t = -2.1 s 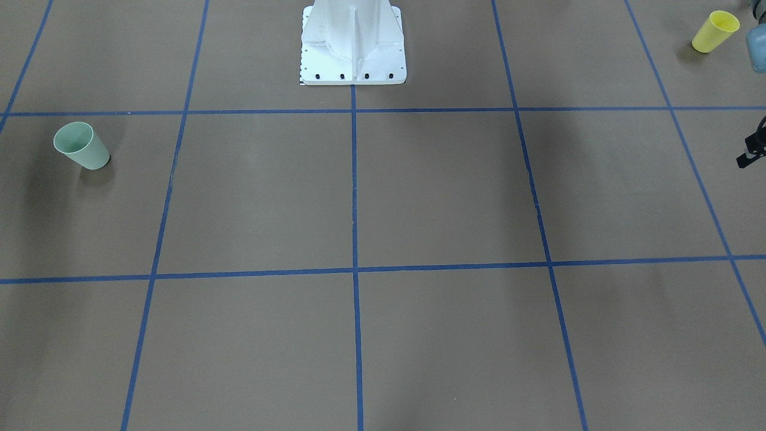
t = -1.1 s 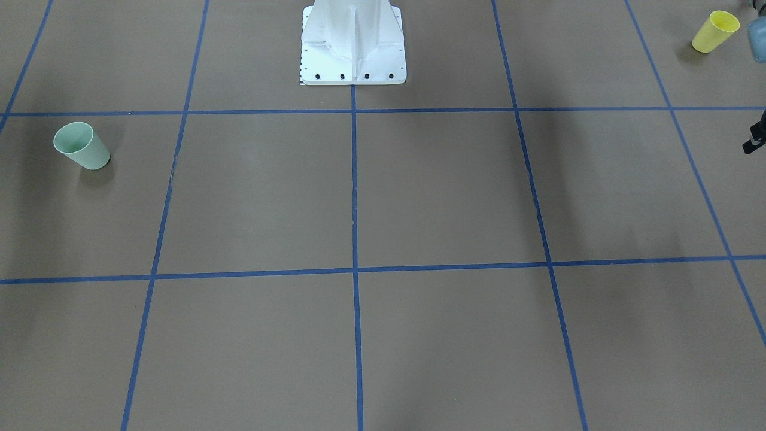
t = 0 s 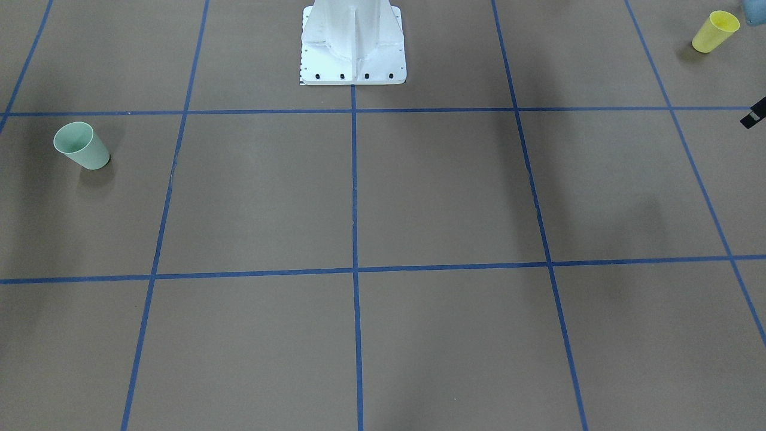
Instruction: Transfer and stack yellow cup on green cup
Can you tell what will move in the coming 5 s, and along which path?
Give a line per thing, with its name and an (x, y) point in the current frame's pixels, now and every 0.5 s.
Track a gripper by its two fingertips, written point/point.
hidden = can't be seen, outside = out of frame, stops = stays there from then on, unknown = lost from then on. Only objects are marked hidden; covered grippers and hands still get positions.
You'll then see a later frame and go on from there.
robot's left gripper: outside/(745, 126) outside/(748, 128) (754, 101)/(745, 134) (734, 75)/(739, 110) (721, 41)/(738, 74) (710, 35)/(732, 62) (690, 30)/(712, 54) (683, 30)/(705, 54) (696, 29)/(717, 52) stops
robot's right gripper: outside outside outside (3, 198)/outside (8, 199)/outside (9, 196)/outside stops

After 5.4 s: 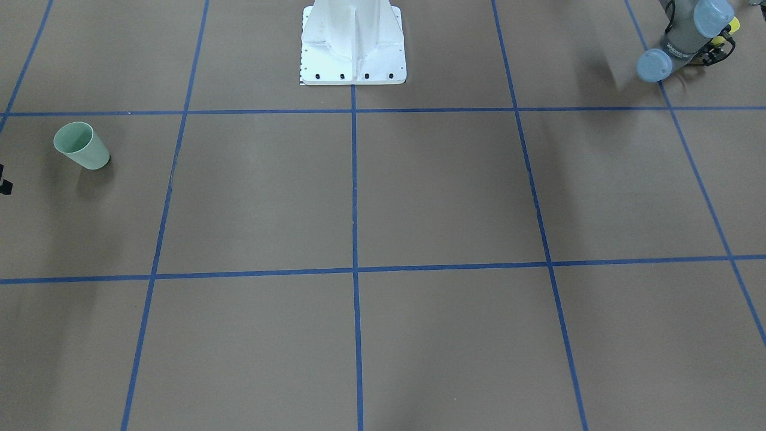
robot's left gripper: (696, 25)/(719, 46) (696, 23)/(720, 43) (708, 23)/(727, 40) (749, 9)/outside outside outside outside outside outside outside outside
robot's right gripper: (10, 190)/outside (11, 187)/outside (11, 184)/outside (12, 183)/outside (14, 181)/outside (17, 181)/outside (22, 180)/outside (23, 186)/outside (27, 183)/outside (27, 184)/outside (39, 192)/outside

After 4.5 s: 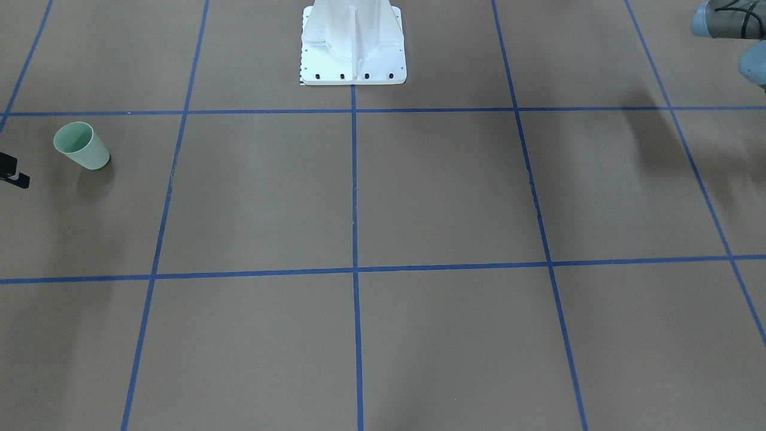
yellow cup: hidden hidden (736, 263) (545, 273) (440, 222) (363, 178) (344, 166) (326, 154) (317, 148) stops
robot's left gripper: outside outside (742, 279)/(711, 290) (548, 290)/(515, 282) (431, 243)/(405, 223) (366, 207)/(345, 184) (341, 189)/(321, 165) (323, 179)/(305, 155) (319, 177)/(301, 153) stops
robot's right gripper: (28, 184)/outside (40, 193)/outside (65, 205)/(14, 221) (84, 209)/(32, 229) (115, 207)/(64, 231) (216, 188)/(172, 208) (254, 177)/(211, 195) (286, 166)/(243, 184) (298, 158)/(257, 176) (306, 154)/(269, 171) (307, 155)/(283, 165)

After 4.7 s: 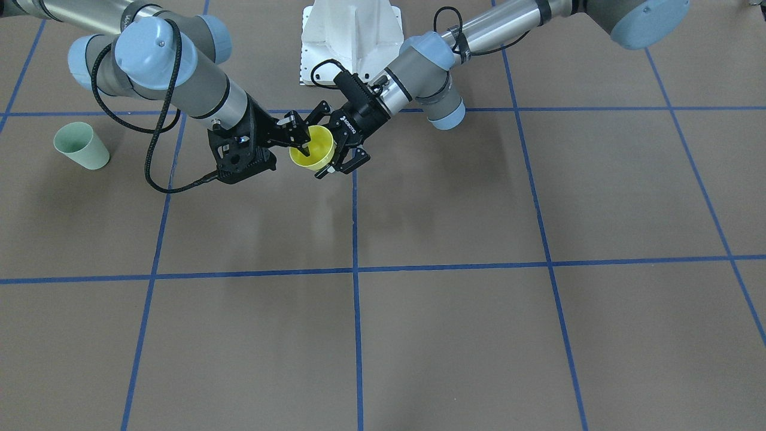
yellow cup: (314, 147) (313, 147) (312, 146) (308, 147) (303, 147) (261, 155) (178, 152) (79, 133) (43, 121) (50, 118) (53, 120)
robot's left gripper: (316, 176)/(298, 152) (314, 175)/(297, 151) (314, 175)/(296, 151) (314, 174)/(295, 148) (315, 172)/(290, 138) (314, 172)/(289, 137) (319, 175)/(292, 142) stops
robot's right gripper: (308, 154)/(275, 168) (308, 155)/(286, 165) (307, 156)/(293, 162) (303, 157)/(299, 159) (298, 160)/(296, 161) (262, 163)/(260, 163) (136, 175)/(134, 175) (34, 135)/(32, 135) (23, 117)/(21, 117) (36, 119)/(34, 118) (39, 121)/(37, 121)

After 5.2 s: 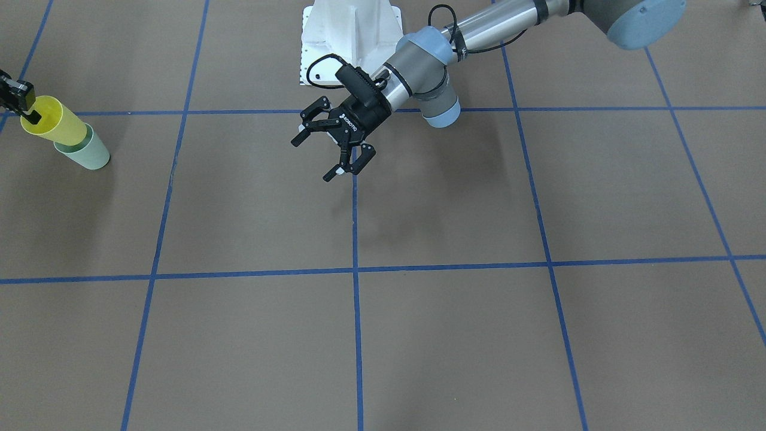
yellow cup: (55, 121) (61, 126) (68, 132) (74, 138) stops
robot's left gripper: (324, 178)/(295, 146) (324, 179)/(295, 146) (332, 187)/(301, 154) (412, 250)/(373, 225) (505, 307)/(458, 297) (566, 315)/(516, 313) (623, 303)/(569, 306) (668, 277)/(615, 270) outside/(721, 224) outside outside
robot's right gripper: (39, 121)/(37, 121) (44, 122)/(34, 121) (56, 132)/(24, 129) (42, 178)/(3, 173) (31, 222)/outside (9, 266)/outside (11, 275)/outside (13, 274)/outside (5, 269)/outside outside outside

